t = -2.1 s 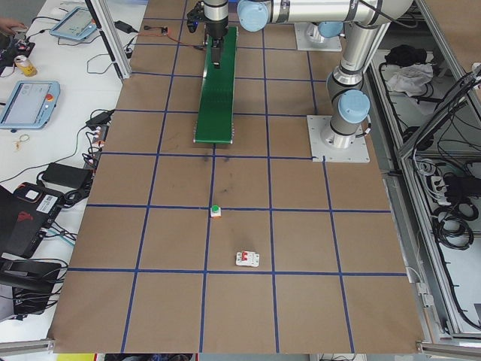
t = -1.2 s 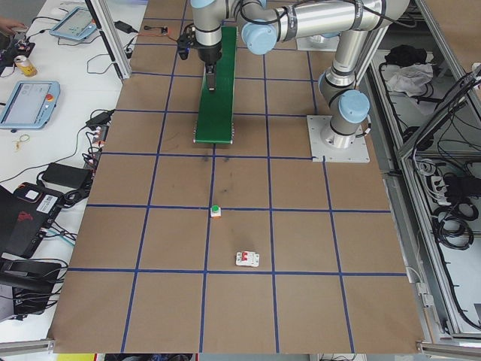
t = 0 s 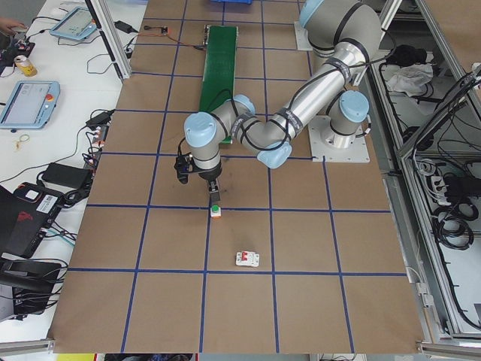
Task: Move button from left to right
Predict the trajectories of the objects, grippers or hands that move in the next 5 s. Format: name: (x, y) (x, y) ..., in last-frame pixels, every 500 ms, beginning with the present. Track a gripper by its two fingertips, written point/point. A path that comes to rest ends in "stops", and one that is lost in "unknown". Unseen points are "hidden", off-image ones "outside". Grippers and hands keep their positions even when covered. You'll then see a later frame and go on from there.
green push button with white and orange body: (216, 211) hidden hidden hidden (215, 213) (212, 192) (206, 157) (201, 122) (207, 123) (211, 127) (212, 125)
black robot gripper: (216, 203)/(215, 193) (217, 211)/(216, 200) (218, 219)/(217, 207) (219, 227)/(218, 214) (217, 224)/(216, 214) (212, 201)/(212, 193) (206, 166)/(206, 158) (200, 130)/(201, 123) (206, 131)/(206, 124) (209, 134)/(210, 127) (213, 128)/(213, 121)

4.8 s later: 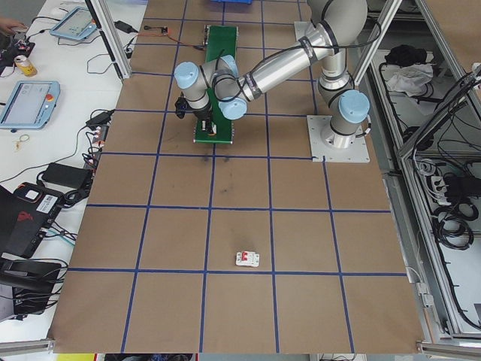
green push button with white and orange body: (212, 129) (212, 119) (213, 110) (213, 101) (215, 93) (216, 85) (216, 77) (217, 70) (217, 62) (218, 55) (219, 48)
black robot gripper: (210, 135)/(211, 128) (216, 119)/(216, 111) (221, 102)/(221, 95) (226, 86)/(226, 79) (227, 84)/(227, 76) (228, 81)/(228, 73) stops

